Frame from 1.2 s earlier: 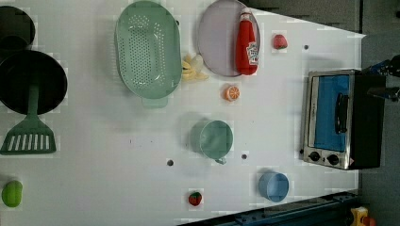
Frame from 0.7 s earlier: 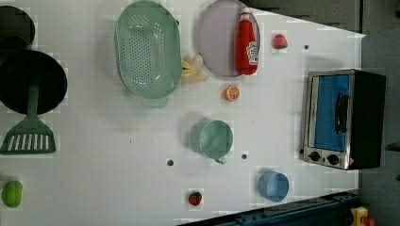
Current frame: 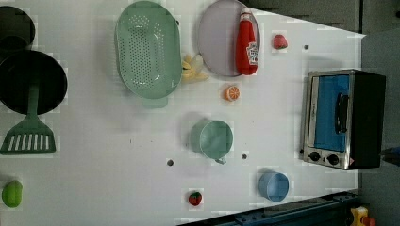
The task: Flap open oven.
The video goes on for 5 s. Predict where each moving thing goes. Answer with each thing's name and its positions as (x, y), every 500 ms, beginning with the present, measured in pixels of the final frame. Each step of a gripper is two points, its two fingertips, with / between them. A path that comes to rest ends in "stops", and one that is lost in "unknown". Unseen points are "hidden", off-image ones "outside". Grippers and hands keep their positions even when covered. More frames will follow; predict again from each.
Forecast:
blue oven door with black handle: (332, 113) (332, 113) (332, 113) (332, 113) (332, 113) (331, 113) (323, 113) (312, 112) (304, 111) (297, 111) (297, 111)
robot gripper: (382, 157)/(384, 159) (373, 139)/(374, 142) (363, 122)/(365, 124) (351, 121)/(352, 123) (342, 121)/(345, 122) (339, 119)/(342, 121) (324, 118)/(328, 119) (305, 116)/(309, 118) (292, 115)/(296, 117) (282, 112)/(286, 113) (300, 93)/(303, 96)

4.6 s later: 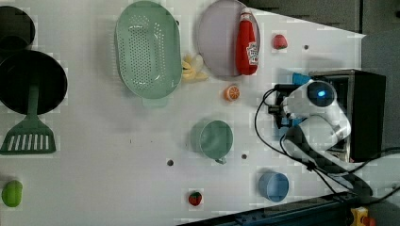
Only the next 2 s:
robot gripper: (281, 107)/(285, 109) (306, 89)/(309, 92) outside outside (369, 104)/(373, 109)

